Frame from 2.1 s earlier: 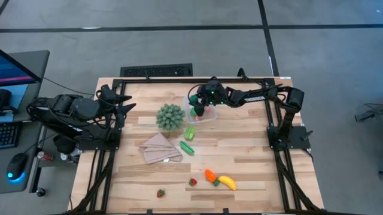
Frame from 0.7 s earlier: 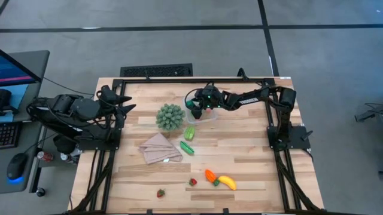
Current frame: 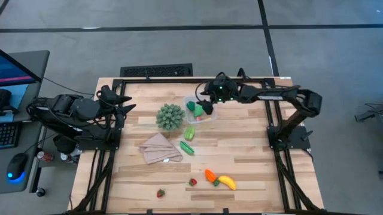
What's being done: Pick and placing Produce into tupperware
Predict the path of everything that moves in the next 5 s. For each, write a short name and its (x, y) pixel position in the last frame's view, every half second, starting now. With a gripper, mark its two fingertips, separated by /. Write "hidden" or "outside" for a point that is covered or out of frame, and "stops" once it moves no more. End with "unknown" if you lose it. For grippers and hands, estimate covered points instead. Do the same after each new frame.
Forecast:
robot's left gripper: (133, 98)/(137, 105) (133, 99)/(137, 105) (134, 100)/(137, 107) (137, 101)/(140, 108) (139, 103)/(142, 110) (146, 120)/(146, 128) (146, 131)/(145, 139) (144, 139)/(145, 146) (147, 148)/(147, 155) (147, 140)/(148, 147) (143, 133)/(144, 140)
robot's right gripper: (197, 103)/(201, 94) (209, 113)/(212, 105) (215, 121)/(217, 113) (206, 113)/(206, 108) (208, 110)/(207, 103) (226, 125)/(224, 113) (229, 140)/(229, 129) (235, 159)/(235, 148) (237, 174)/(238, 164) (229, 186)/(233, 177) (228, 186)/(233, 177)

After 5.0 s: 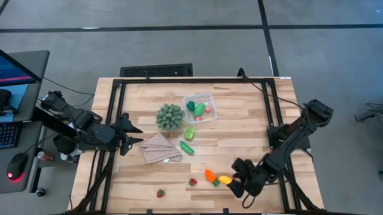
yellow toy banana: (227, 182) (227, 182) (227, 182) (227, 182) (227, 182) (227, 182) (227, 182) (227, 181) (225, 179) (222, 172) (217, 152)
robot's right gripper: (228, 186)/(233, 177) (227, 181)/(233, 174) (226, 185)/(232, 176) (228, 183)/(233, 174) (228, 184)/(232, 174) (228, 185)/(230, 174) (226, 187)/(229, 176) (227, 183)/(229, 177) (226, 183)/(228, 177) (221, 177)/(223, 171) (214, 156)/(217, 150)

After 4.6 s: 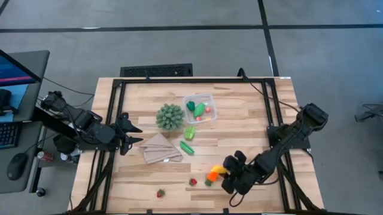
yellow toy banana: (221, 171) (216, 147) (211, 127) (205, 108) (205, 105) (205, 103) (207, 101) (207, 105) stops
small pink toy fruit: (208, 109) (208, 109) hidden hidden hidden hidden hidden (203, 116) stops
robot's left gripper: (143, 132)/(143, 139) (143, 132)/(144, 139) (143, 132)/(144, 139) (144, 127)/(145, 134) (144, 127)/(146, 134) (144, 124)/(146, 131) (144, 122)/(146, 129) (144, 121)/(146, 128) (145, 122)/(147, 128) (145, 125)/(147, 131) (144, 120)/(146, 126)
robot's right gripper: (219, 173)/(222, 168) (214, 151)/(216, 145) (211, 122)/(214, 117) (204, 111)/(207, 105) (204, 109)/(206, 105) (205, 104)/(209, 101) (207, 100)/(211, 98) (206, 100)/(211, 97) (204, 103)/(208, 99) (202, 111)/(204, 107) (205, 133)/(206, 128)

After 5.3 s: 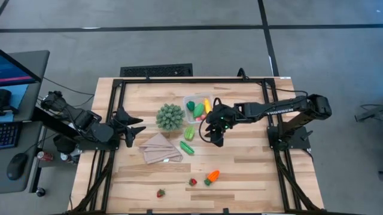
robot's left gripper: (144, 121)/(146, 127) (145, 150)/(144, 157) (157, 167)/(155, 174) (163, 184)/(163, 189) (152, 187)/(153, 193) (154, 189)/(156, 196) (155, 192)/(157, 199) (161, 191)/(163, 198) (165, 186)/(166, 193) stops
robot's right gripper: (205, 136)/(206, 131) (207, 138)/(207, 134) (213, 146)/(213, 141) (241, 133)/(240, 128) (244, 133)/(243, 128) (240, 134)/(240, 129) (239, 131)/(239, 126) stops

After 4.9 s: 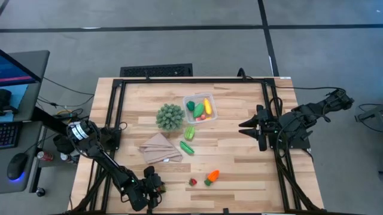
red toy strawberry: (161, 189) (164, 183) (166, 177) (170, 166) (179, 141) (186, 116) (187, 98) (186, 92) (187, 89) (201, 96) (202, 100)
robot's left gripper: (164, 184)/(165, 191) (164, 184)/(165, 190) (166, 182)/(167, 187) (173, 163)/(175, 169) (183, 134)/(186, 140) (189, 111)/(192, 116) (190, 94)/(193, 98) (188, 89)/(190, 94) (190, 86)/(192, 90) (204, 92)/(206, 96) (207, 99)/(209, 102)
robot's right gripper: (239, 130)/(239, 126) (239, 130)/(239, 126) (239, 130)/(239, 126) (239, 130)/(239, 126) (239, 130)/(239, 125) (237, 127)/(237, 122) (231, 121)/(232, 117) (222, 117)/(224, 113) (219, 114)/(222, 110) (219, 115)/(221, 112) (219, 120)/(222, 116)

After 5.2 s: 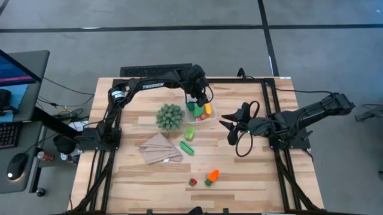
red toy strawberry: (202, 102) (202, 105) (205, 114) stops
robot's left gripper: (206, 98)/(208, 101) (205, 98)/(207, 103) (209, 101)/(210, 105) (208, 105)/(209, 111) (198, 116)/(198, 123) (186, 119)/(187, 126) (172, 134)/(173, 141) (167, 139)/(168, 146) (161, 145)/(163, 151) (153, 144)/(156, 149) (150, 142)/(153, 148)
robot's right gripper: (219, 121)/(222, 117) (219, 121)/(222, 116) (220, 121)/(222, 117) (220, 121)/(223, 117) (221, 128)/(223, 124) (224, 131)/(226, 127) (225, 135)/(226, 130) (227, 162)/(225, 157) (223, 174)/(217, 165) (221, 179)/(215, 170) (216, 175)/(210, 166)

